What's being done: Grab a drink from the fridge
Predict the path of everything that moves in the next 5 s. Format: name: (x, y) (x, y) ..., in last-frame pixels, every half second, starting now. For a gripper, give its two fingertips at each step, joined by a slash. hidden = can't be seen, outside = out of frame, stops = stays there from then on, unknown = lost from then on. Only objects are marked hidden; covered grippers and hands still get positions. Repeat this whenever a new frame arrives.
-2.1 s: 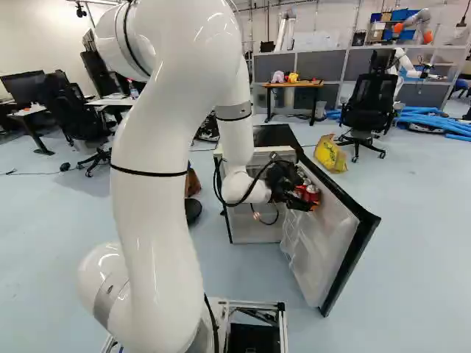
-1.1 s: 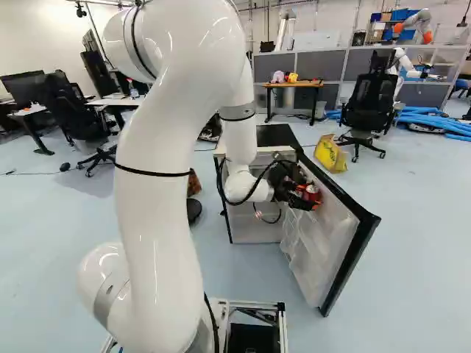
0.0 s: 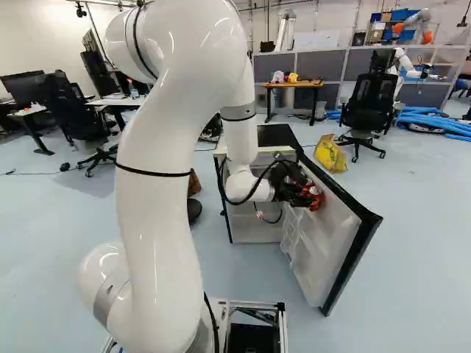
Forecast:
red soda can: (315, 199) (313, 198) (311, 196) (306, 192) (301, 189) (294, 185) (284, 182) (271, 178) (257, 176) (247, 175) (242, 170)
black gripper with orange fingertips: (319, 200)/(311, 189) (319, 199)/(310, 188) (315, 196)/(306, 186) (310, 194)/(301, 184) (305, 191)/(296, 181) (298, 190)/(288, 179) (288, 185)/(278, 175) (276, 180)/(266, 172) (263, 178)/(251, 171) (253, 176)/(241, 170) (249, 171)/(236, 165)

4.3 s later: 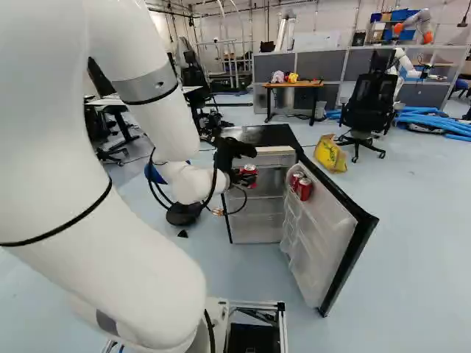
red soda can: (249, 176) (244, 172) (238, 168) (235, 161) (240, 149) (245, 140) (251, 132) (255, 127) (257, 123) (259, 125) (261, 127)
black gripper with orange fingertips: (255, 178)/(243, 171) (251, 173)/(238, 167) (246, 167)/(233, 163) (243, 161)/(230, 157) (247, 148)/(234, 144) (252, 139)/(239, 135) (257, 130)/(245, 127) (261, 124)/(249, 123) (264, 121)/(251, 120) (266, 122)/(254, 121) (268, 124)/(255, 123)

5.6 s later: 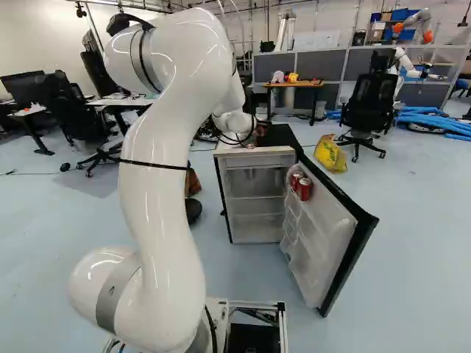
black gripper with orange fingertips: (272, 124)/(251, 122) (273, 125)/(249, 123) (273, 128)/(249, 126) (278, 133)/(253, 132) (284, 137)/(257, 139) (296, 145)/(267, 144) (309, 154)/(277, 148) (321, 158)/(288, 149) (334, 157)/(299, 146) (345, 161)/(311, 145) (351, 172)/(321, 149)

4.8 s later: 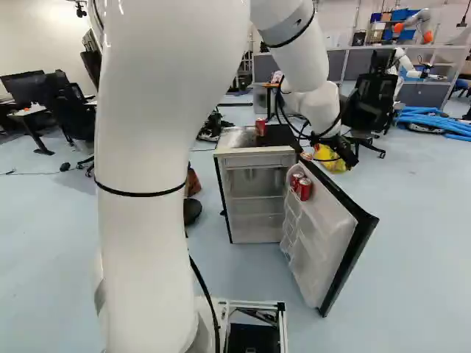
black mini fridge door with white lining: (324, 232) (324, 232) (324, 232) (324, 232) (324, 232) (324, 232) (322, 232) (313, 234) (299, 235) (286, 232) (274, 227)
red soda can: (304, 189) (304, 189) (304, 189) (304, 189) (304, 189) (304, 189) (303, 189) (298, 189) (291, 189) hidden hidden
black gripper with orange fingertips: (350, 168)/(317, 147) (354, 177)/(326, 151) (363, 188)/(333, 158) (366, 206)/(339, 170) (367, 211)/(339, 175) (367, 216)/(339, 179) (362, 219)/(334, 181) (349, 218)/(323, 180) (337, 217)/(312, 178) (326, 215)/(302, 178) (316, 214)/(292, 178)

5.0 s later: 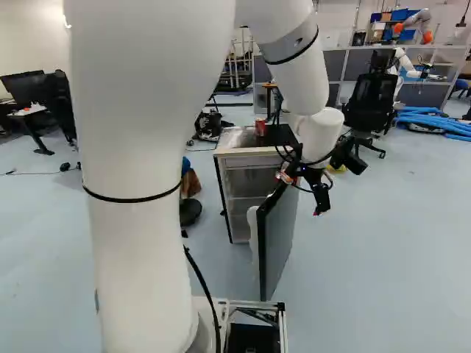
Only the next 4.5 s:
black mini fridge door with white lining: (274, 227) (269, 225) (265, 221) (262, 218) (261, 215) (260, 210) (259, 208) stops
black gripper with orange fingertips: (316, 214)/(292, 178) (308, 211)/(285, 179) (301, 207)/(277, 178) (294, 202)/(269, 176) (286, 198)/(260, 174) (274, 196)/(248, 174) (265, 194)/(237, 175) (265, 194)/(237, 176) (267, 190)/(238, 176) (266, 187)/(235, 174)

